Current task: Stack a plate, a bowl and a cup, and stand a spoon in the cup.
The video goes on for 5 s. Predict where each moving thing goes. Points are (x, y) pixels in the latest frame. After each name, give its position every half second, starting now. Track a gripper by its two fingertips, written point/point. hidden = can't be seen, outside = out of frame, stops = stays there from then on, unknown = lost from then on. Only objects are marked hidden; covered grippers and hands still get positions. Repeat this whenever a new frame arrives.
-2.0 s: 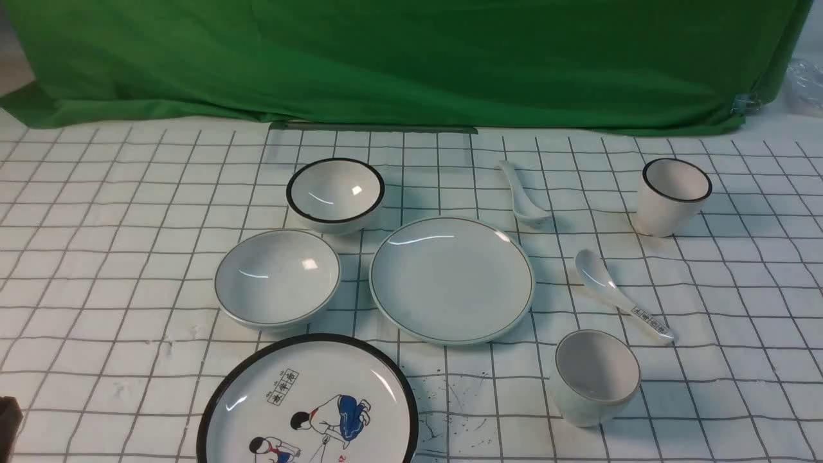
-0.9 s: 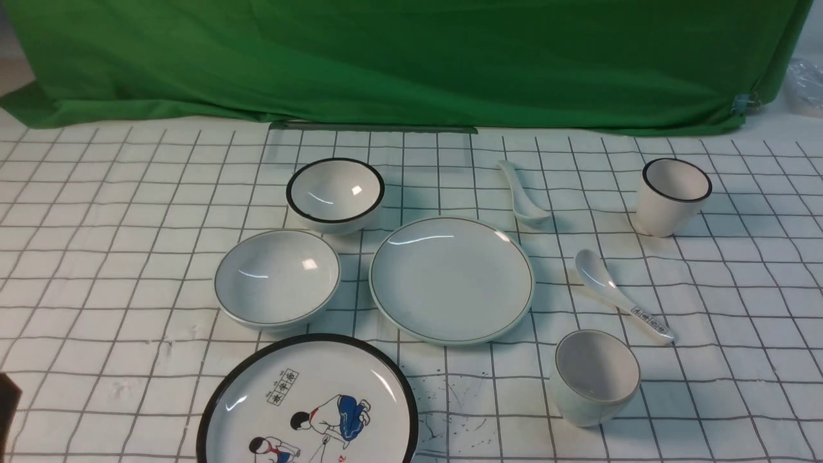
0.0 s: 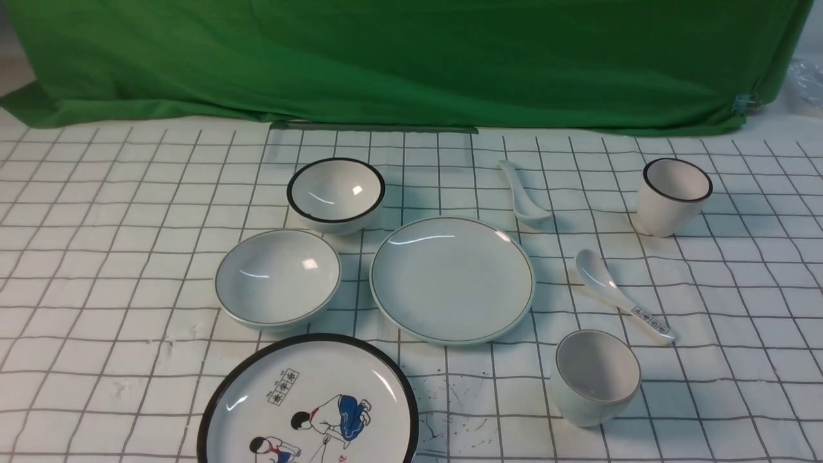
pale blue bowl: (278, 280) (278, 280) (278, 280) (278, 280) (316, 266) (411, 230) (456, 241) (454, 258) stops
pale blue cup: (597, 377) (597, 377) (597, 377) (597, 377) (597, 377) (597, 377) (597, 377) (597, 377) (597, 377) (544, 317) (492, 257)
robot's left gripper: outside (129, 273)/(130, 273) (230, 256)/(231, 256) (220, 251)/(268, 247) (241, 275)/(252, 274) (343, 206)/(347, 204) (424, 240)/(428, 239) (412, 252)/(422, 251) (359, 214)/(390, 217) (285, 142)/(285, 142) (201, 287)/(202, 287)
robot's right gripper: outside outside (739, 288)/(753, 284) (698, 289)/(725, 282) (695, 289)/(722, 282) (693, 279)/(720, 272) (693, 271)/(720, 264) (673, 275)/(707, 266) (593, 304)/(647, 285) (594, 303)/(602, 300) (499, 150)/(507, 148)

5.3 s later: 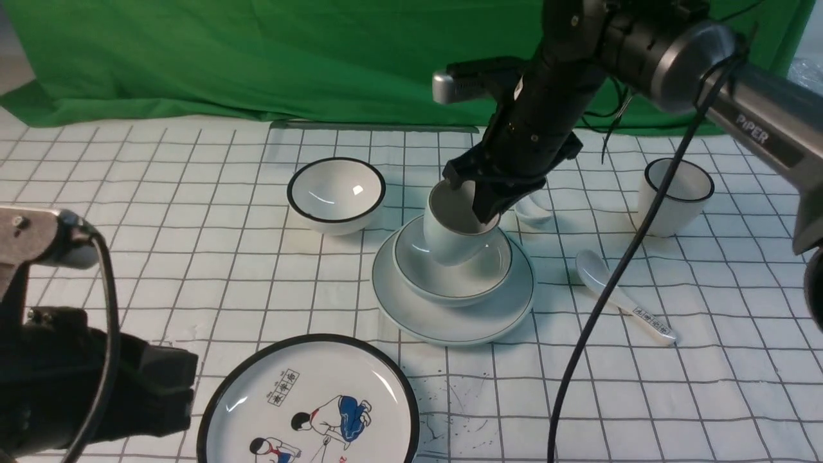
pale blue cup: (460, 221) (455, 242) stops
plain white ceramic spoon: (523, 194) (523, 194) (523, 194) (523, 194) (526, 194) (555, 142) (496, 126) (450, 133) (448, 159) (441, 183) (442, 198)
robot's left gripper: (184, 364)/(184, 364) (187, 352)/(187, 352) (187, 354)/(187, 354) (182, 387)/(183, 387) (192, 392)/(192, 392) (195, 392)/(195, 392) (195, 391)/(195, 391) (190, 383)/(190, 383) (186, 371)/(187, 371) (192, 374)/(192, 374) (191, 379)/(191, 379)
robot's right gripper: (456, 183)/(463, 181) (447, 203)/(464, 200) (466, 96)/(503, 86) (491, 104)/(524, 94) (481, 165)/(505, 158) (509, 117)/(523, 112) (429, 44)/(445, 42) (428, 75)/(447, 70) (433, 103)/(451, 99) (420, 135)/(437, 130) (411, 126)/(441, 116)

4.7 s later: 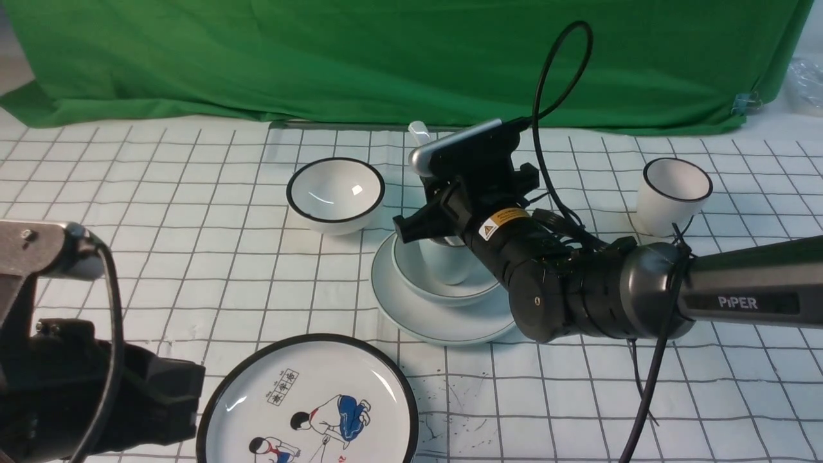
robot's left gripper: (191, 378)/(191, 378) (191, 377)/(191, 377) (191, 374)/(191, 374) (104, 342)/(104, 342) outside outside outside outside stops
robot's right gripper: (419, 137)/(438, 130) (412, 104)/(439, 92) outside outside outside outside outside outside outside outside outside

